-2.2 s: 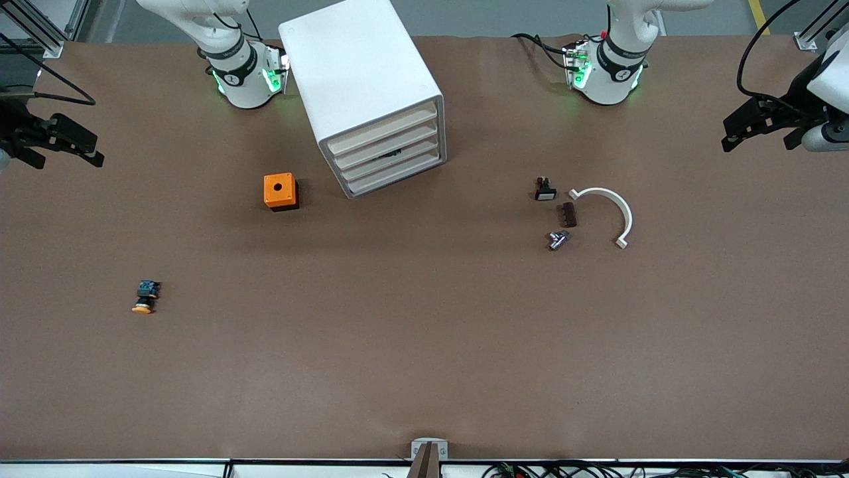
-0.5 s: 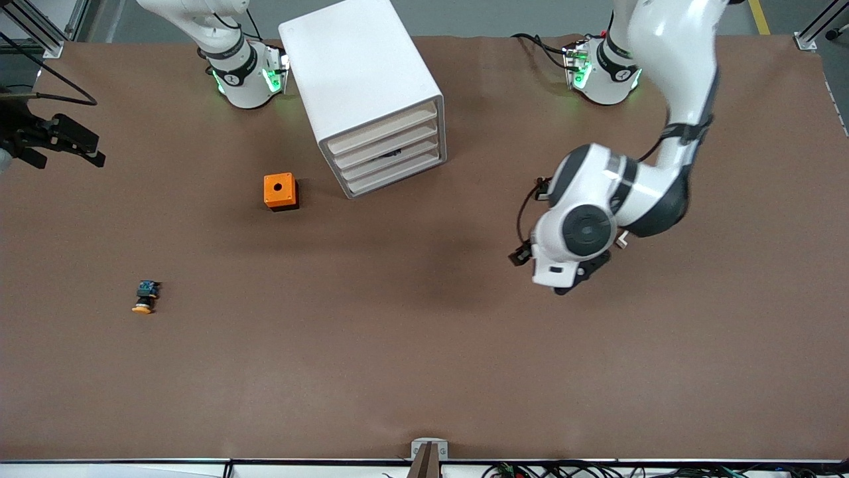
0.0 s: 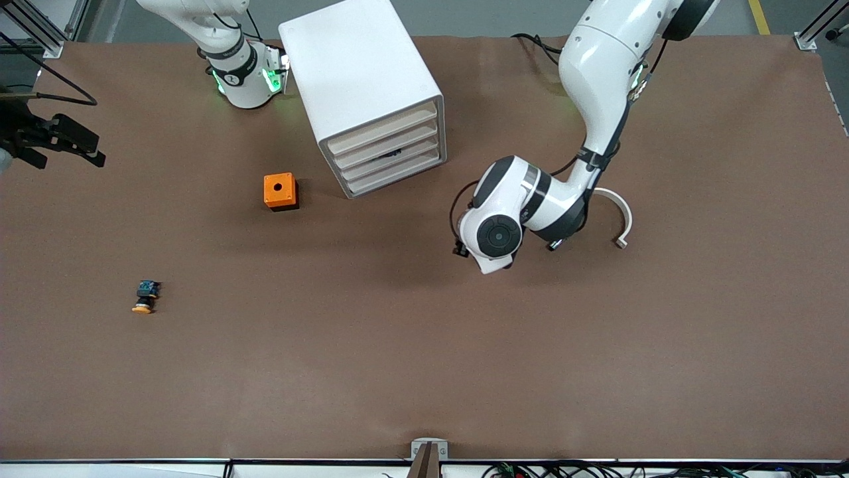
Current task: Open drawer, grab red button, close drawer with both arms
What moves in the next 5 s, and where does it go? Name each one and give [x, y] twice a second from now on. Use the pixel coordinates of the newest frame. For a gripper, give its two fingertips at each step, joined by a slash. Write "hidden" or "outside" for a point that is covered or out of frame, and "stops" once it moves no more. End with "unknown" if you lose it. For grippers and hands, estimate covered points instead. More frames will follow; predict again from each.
white drawer: [369, 104] [369, 104] [369, 104] [369, 104] [373, 113] [394, 154] [400, 168] stops
red push button: hidden hidden hidden hidden [386, 141] [408, 177] [412, 191] stops
robot's left gripper: [460, 240]/[472, 206] [422, 211]/[420, 176] [408, 169]/[403, 149] [404, 154]/[400, 136] [402, 146]/[400, 141] [432, 197]/[431, 193] [443, 229]/[441, 208] [481, 262]/[477, 227] [556, 290]/[558, 250] [595, 286]/[612, 245] [672, 259]/[713, 236]
robot's right gripper: [48, 164]/[101, 162] [48, 164]/[101, 162] [48, 164]/[101, 162] [48, 164]/[101, 162] [48, 164]/[101, 162] [47, 163]/[101, 162] [57, 177]/[108, 176] [56, 207]/[106, 208] [121, 204]/[164, 218] [249, 163]/[285, 191] [367, 149]/[393, 180]

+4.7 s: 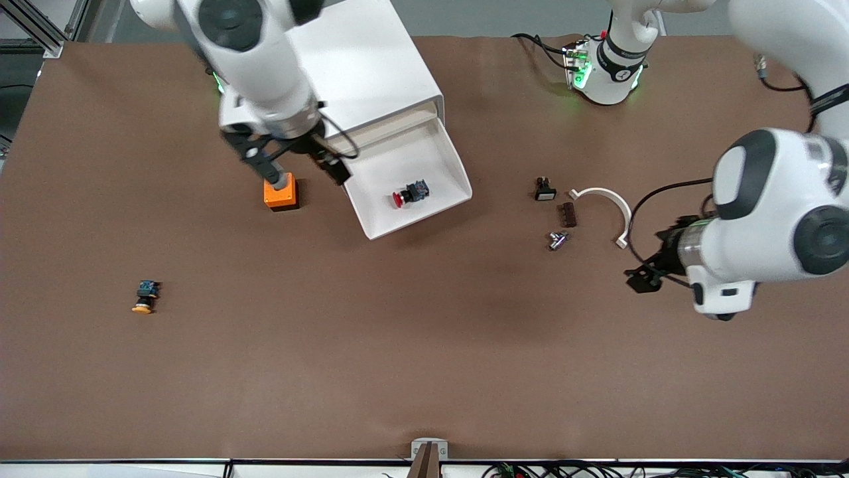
white drawer: [401, 170] [401, 170] [401, 170] [401, 170] [401, 170] [401, 170] [401, 170] [401, 170] [390, 148] [376, 119] [369, 104]
red push button: [411, 194] [411, 194] [411, 194] [411, 194] [412, 195] [415, 202] [406, 207] [337, 244] [266, 271] [194, 295] [164, 305]
robot's left gripper: [628, 274]/[657, 239] [684, 254]/[728, 236] [698, 245]/[745, 231] [694, 238]/[743, 226] [656, 245]/[702, 236] [567, 256]/[607, 243] [501, 261]/[537, 245] [452, 258]/[483, 240] [423, 232]/[454, 214] [397, 190]/[426, 171] [385, 167]/[413, 147]
robot's right gripper: [308, 149]/[340, 180] [385, 160]/[408, 190] [393, 178]/[414, 208] [399, 177]/[419, 207] [405, 179]/[423, 208] [415, 191]/[423, 204] [415, 192]/[424, 205] [348, 223]/[362, 234] [223, 275]/[240, 281] [156, 297]/[172, 299] [160, 297]/[176, 298]

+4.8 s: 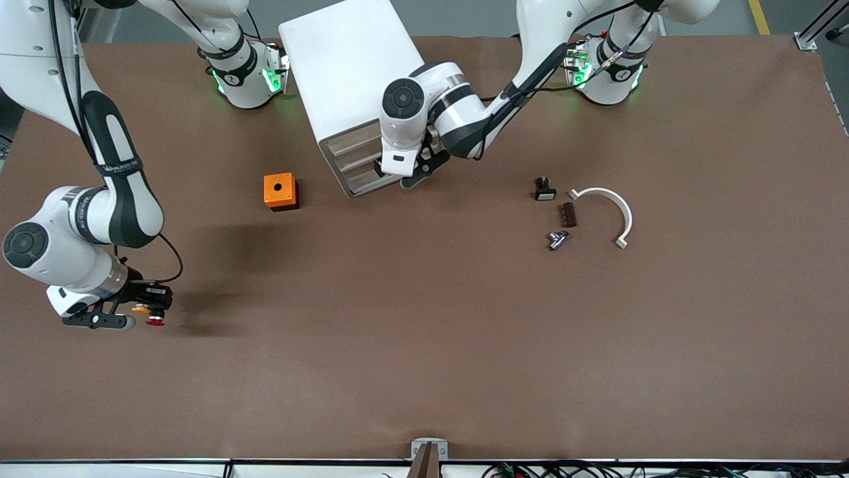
red push button: [157, 308] [181, 298] [196, 296] stops
robot's left gripper: [387, 170]/[415, 150] [394, 189]/[421, 167] [504, 275]/[532, 247] [628, 270]/[666, 245] [714, 211]/[768, 194] [732, 167]/[788, 159] [707, 133]/[765, 129] [705, 134]/[762, 129] [698, 131]/[754, 127] [714, 137]/[771, 132] [715, 140]/[772, 135]
robot's right gripper: [152, 301]/[167, 302] [175, 291]/[190, 292] [179, 289]/[202, 289] [157, 280]/[194, 279] [106, 238]/[149, 241] [61, 215]/[111, 218] [60, 216]/[111, 220] [58, 193]/[108, 197] [56, 188]/[107, 192] [47, 170]/[97, 176] [52, 163]/[102, 168]

